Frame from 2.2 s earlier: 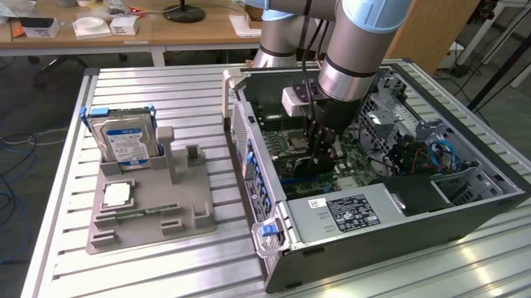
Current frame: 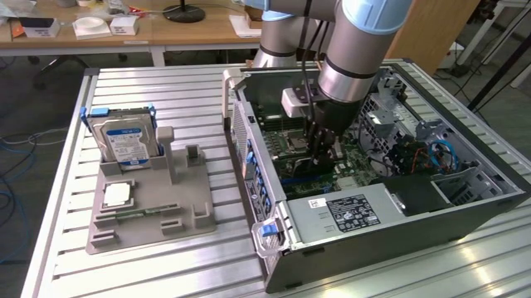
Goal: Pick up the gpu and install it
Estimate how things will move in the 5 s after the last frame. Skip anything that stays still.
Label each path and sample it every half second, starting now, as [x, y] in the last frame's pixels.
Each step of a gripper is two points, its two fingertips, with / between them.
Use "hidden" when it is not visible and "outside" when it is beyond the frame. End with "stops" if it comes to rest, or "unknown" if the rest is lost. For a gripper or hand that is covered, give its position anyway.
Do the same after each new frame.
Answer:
gripper: [309, 161]/[312, 168] [309, 162]/[312, 168] [309, 162]/[312, 168] [309, 162]/[312, 168] [308, 163]/[311, 169] [308, 164]/[311, 170] [308, 164]/[311, 170] [308, 164]/[311, 170] [308, 162]/[312, 171] [307, 156]/[315, 172] [308, 150]/[317, 168]

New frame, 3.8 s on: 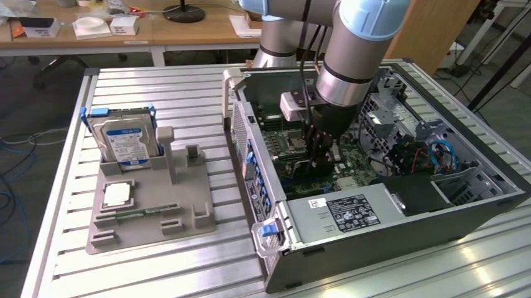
gripper: [308, 164]/[311, 170] [307, 158]/[313, 172] [308, 151]/[316, 169] [308, 150]/[317, 168] [310, 154]/[315, 165] [311, 157]/[313, 161] [312, 159]/[312, 159] stops

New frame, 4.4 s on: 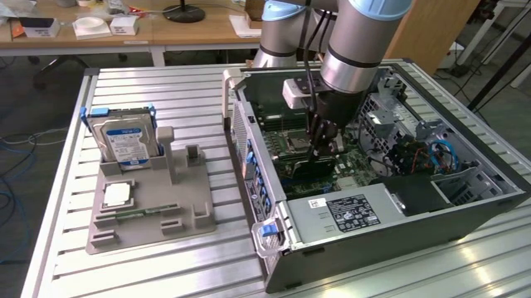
gripper: [312, 159]/[312, 159] [310, 159]/[310, 160] [304, 161]/[305, 161] [303, 161]/[303, 161] [303, 161]/[303, 161] [303, 162]/[303, 162] [303, 163]/[303, 163] [303, 163]/[303, 163] [302, 161]/[302, 161] [300, 158]/[300, 158] [297, 156]/[297, 156]

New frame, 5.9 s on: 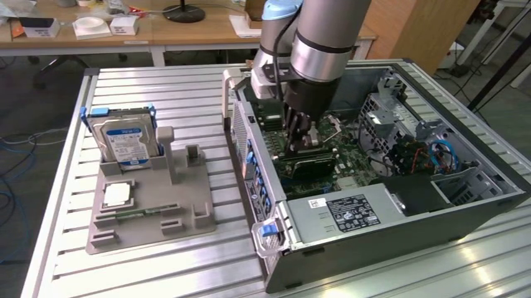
gripper: [291, 155]/[291, 155] [283, 155]/[283, 155] [278, 154]/[278, 155] [275, 155]/[276, 155] [272, 155]/[272, 155] stops

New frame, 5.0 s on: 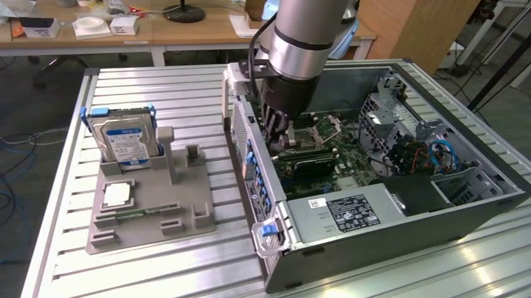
gripper: [268, 155]/[268, 156] [268, 155]/[268, 156] [268, 155]/[268, 155] [268, 153]/[268, 154] [268, 153]/[268, 153] [267, 154]/[267, 154] [266, 155]/[267, 155] [267, 156]/[267, 156] [266, 157]/[266, 157] [271, 156]/[271, 156] [279, 155]/[279, 155]

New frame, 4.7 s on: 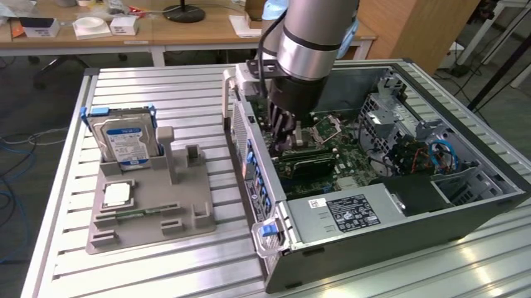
gripper: [274, 155]/[274, 156] [281, 155]/[282, 155] [288, 155]/[288, 156] [294, 157]/[294, 157] [299, 158]/[299, 158] [304, 158]/[304, 158] [307, 157]/[307, 158] [311, 157]/[311, 157] stops

